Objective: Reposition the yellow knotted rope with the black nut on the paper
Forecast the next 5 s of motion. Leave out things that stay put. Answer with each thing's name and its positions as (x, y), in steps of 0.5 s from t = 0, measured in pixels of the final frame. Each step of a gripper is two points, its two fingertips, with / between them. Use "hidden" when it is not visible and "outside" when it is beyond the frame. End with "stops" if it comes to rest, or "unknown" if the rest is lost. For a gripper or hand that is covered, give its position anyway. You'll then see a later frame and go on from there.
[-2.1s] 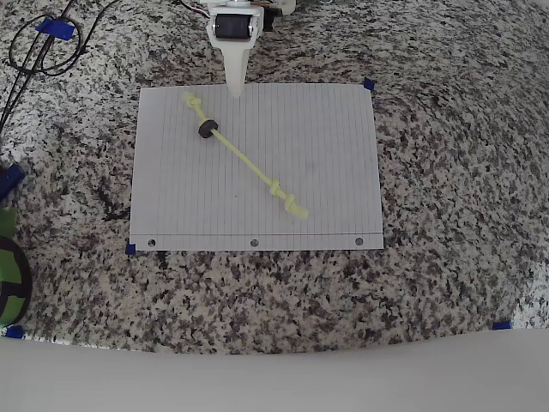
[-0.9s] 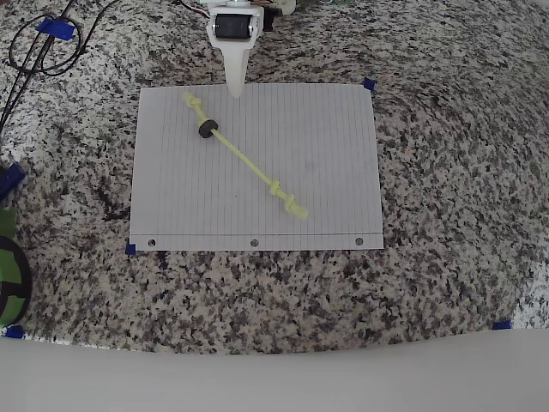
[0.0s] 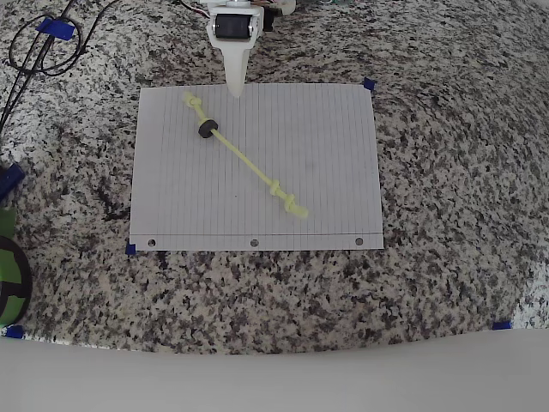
yellow knotted rope: (244, 159) (244, 159) (244, 159) (244, 159) (244, 159) (244, 159) (245, 161) (242, 163) (241, 165) (239, 166) (219, 158)
black nut: (208, 129) (208, 129) (208, 129) (208, 129) (208, 129) (208, 129) (207, 131) (205, 133) (204, 136) (203, 137) (198, 144)
white robot gripper: (236, 97)/(236, 94) (233, 90)/(235, 88) (208, 93)/(217, 86) (183, 96)/(200, 84) (178, 106)/(196, 92) (178, 114)/(195, 100) (178, 117)/(194, 104) (182, 117)/(193, 106) (176, 124)/(193, 108) (179, 121)/(192, 108) (158, 118)/(162, 109)

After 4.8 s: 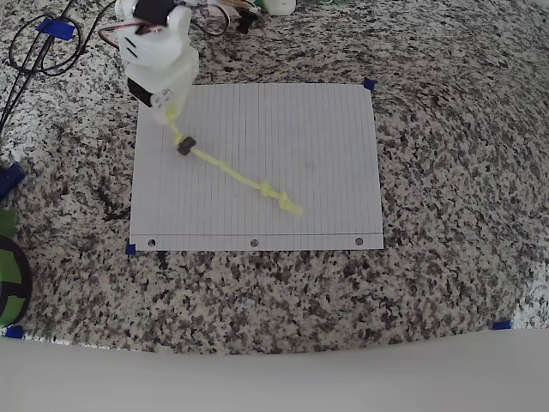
yellow knotted rope: (226, 169) (208, 142) (130, 115) (134, 114) (137, 113) (177, 116) (215, 114) (237, 112) (247, 123) stops
black nut: (186, 146) (216, 142) (146, 126) (130, 127) (114, 128) (147, 132) (187, 129) (209, 122) stops
white robot gripper: (165, 123)/(175, 112) (148, 112)/(143, 105) (100, 89)/(89, 81) (133, 97)/(122, 90) (165, 104)/(154, 100) (228, 101)/(219, 101) (280, 94)/(270, 97) (305, 91)/(287, 95) (309, 95)/(274, 97) (238, 113)/(224, 110) (183, 118)/(184, 106)

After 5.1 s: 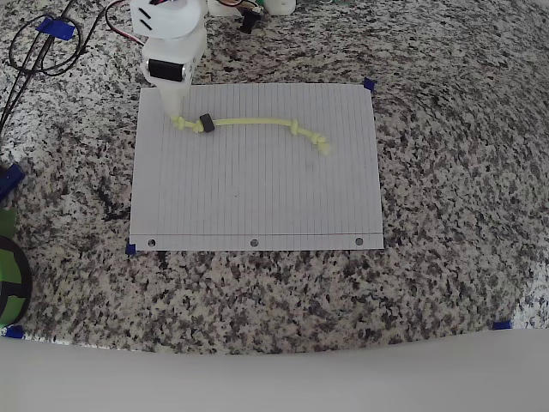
yellow knotted rope: (250, 125) (250, 125) (250, 125) (250, 125) (250, 124) (237, 127) (171, 131) (129, 119) (96, 102) (92, 98) (106, 103)
black nut: (207, 123) (207, 123) (207, 123) (207, 122) (208, 122) (198, 128) (176, 142) (141, 133) (103, 118) (93, 114) (103, 118)
white robot gripper: (173, 118)/(178, 105) (174, 130)/(181, 107) (174, 136)/(181, 109) (172, 134)/(180, 112) (171, 130)/(178, 115) (159, 128)/(165, 115) (112, 114)/(111, 103) (88, 96)/(82, 84) (72, 78)/(63, 65) (83, 77)/(71, 66) (113, 89)/(98, 83)

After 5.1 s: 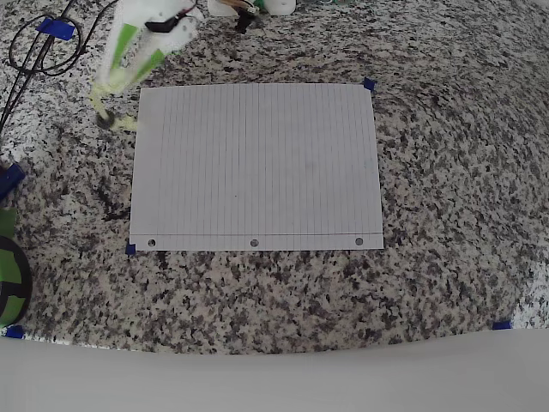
yellow knotted rope: (109, 104) (202, 130) (238, 130) (252, 150) stops
black nut: (105, 119) (180, 157) (206, 154) stops
white robot gripper: (118, 91)/(104, 86) (238, 117)/(229, 122) (287, 112)/(280, 118) (334, 100)/(310, 106) (256, 112)/(248, 114) (221, 114)/(217, 111) (204, 122)/(202, 117) (189, 126)/(190, 121) (190, 125)/(190, 120) (208, 113)/(208, 109) (226, 101)/(226, 98)

